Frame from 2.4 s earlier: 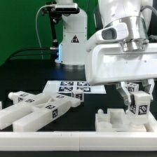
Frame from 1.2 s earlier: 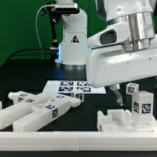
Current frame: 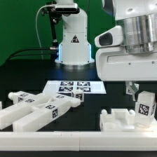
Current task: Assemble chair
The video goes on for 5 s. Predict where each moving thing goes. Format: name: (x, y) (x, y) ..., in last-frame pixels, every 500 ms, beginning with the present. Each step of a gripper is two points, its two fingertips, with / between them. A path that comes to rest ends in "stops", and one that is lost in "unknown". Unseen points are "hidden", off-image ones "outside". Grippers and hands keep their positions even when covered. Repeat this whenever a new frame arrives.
gripper: (141, 100)/(156, 101) (139, 101)/(151, 103) (131, 101)/outside (131, 101)/outside (129, 102)/outside (131, 103)/outside (134, 107)/(152, 101) (136, 105)/(151, 104) (138, 103)/(150, 106) (130, 100)/outside (132, 105)/outside

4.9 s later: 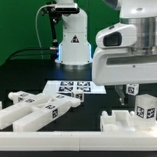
gripper: (129, 104)/outside (137, 107)/outside (138, 105)/(153, 105) (141, 104)/(153, 108) (132, 103)/outside (130, 105)/outside (138, 110)/(155, 107) (139, 109)/(153, 110) (140, 108)/(150, 112) (129, 106)/outside (126, 108)/outside

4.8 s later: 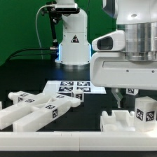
white chair leg: (145, 115) (145, 115) (145, 115) (145, 115) (146, 114) (145, 115) (145, 115) (145, 116) (145, 115) (143, 116) (141, 116)
white chair seat: (129, 124) (129, 124) (129, 124) (129, 124) (129, 123) (129, 124) (129, 124) (129, 124) (129, 124) (126, 123) (123, 122)
gripper: (126, 107)/outside (133, 109)/outside (140, 108)/(154, 107) (141, 106)/(152, 110) (144, 103)/(153, 108) (130, 104)/outside (130, 111)/outside (138, 110)/(153, 110) (139, 108)/(151, 112) (144, 107)/(147, 113) (142, 107)/(142, 112)

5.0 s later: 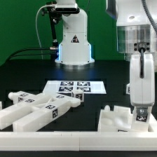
gripper: (142, 107)/(142, 112) (130, 95)/(134, 105) (122, 86)/(126, 95) (87, 85)/(105, 90) (78, 87)/(106, 89) (53, 91)/(86, 87) (44, 93)/(74, 87) (33, 94)/(59, 87) (30, 96)/(53, 90) (33, 98)/(54, 91) (17, 94)/(39, 86)

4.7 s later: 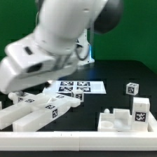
white chair leg: (25, 98) (25, 98) (25, 98) (25, 98) (25, 98) (25, 98) (25, 99) (24, 99) (25, 97) (36, 85) (46, 74)
gripper: (18, 93)/(40, 86) (17, 95)/(38, 87) (18, 97)/(34, 85) (14, 93)/(33, 83) (18, 95)/(36, 84) (14, 96)/(36, 89) (13, 99)/(34, 92) (17, 100)/(30, 96) (19, 96)/(28, 94) (33, 72)/(43, 70) (43, 67)/(54, 65)

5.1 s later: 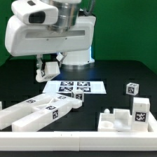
white chair leg: (141, 116) (141, 116) (141, 116) (141, 116) (141, 116) (141, 116) (141, 116) (141, 116) (141, 114) (141, 114) (143, 113)
white chair leg: (48, 72) (78, 70) (72, 70) (87, 70) (94, 82) (100, 92) (104, 102) (107, 104) (110, 106) (109, 109) (111, 109)
gripper: (43, 68)/(54, 66) (74, 63)/(86, 61) (65, 64)/(77, 63) (82, 59)/(96, 59) (84, 70)/(98, 71) (100, 75)/(114, 74) (96, 91)/(110, 91) (99, 95)/(112, 95) (102, 98)/(116, 97) (102, 101)/(115, 101) (97, 103)/(124, 102)

